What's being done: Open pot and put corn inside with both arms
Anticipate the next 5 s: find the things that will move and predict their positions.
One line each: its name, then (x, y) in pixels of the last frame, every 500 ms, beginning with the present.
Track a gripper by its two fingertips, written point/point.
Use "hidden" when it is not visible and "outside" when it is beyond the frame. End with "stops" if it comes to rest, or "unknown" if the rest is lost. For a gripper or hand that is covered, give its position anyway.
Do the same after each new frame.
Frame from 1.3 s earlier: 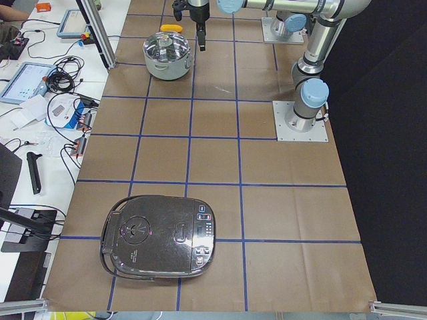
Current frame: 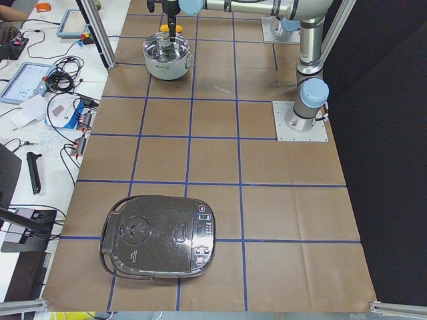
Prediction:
glass pot lid: (166, 46) (166, 46) (166, 46) (166, 46) (166, 42) (165, 40) (163, 53) (167, 96) (166, 113) stops
yellow corn cob: (171, 28) (171, 28) (171, 28) (171, 28) hidden hidden hidden hidden (163, 50) (163, 54) (163, 56)
right gripper: (173, 42)/(172, 36) (170, 43)/(170, 38) (168, 44)/(167, 39) (165, 45)/(165, 41) (165, 39)/(165, 35) (164, 37)/(164, 33) (161, 49)/(161, 45) (163, 94)/(163, 89) (163, 110)/(163, 105) (168, 89)/(168, 83) (175, 69)/(174, 62)
left gripper: outside outside outside outside outside outside outside (163, 31)/(163, 27) (164, 49)/(164, 45) (165, 50)/(165, 45) (168, 46)/(168, 40)

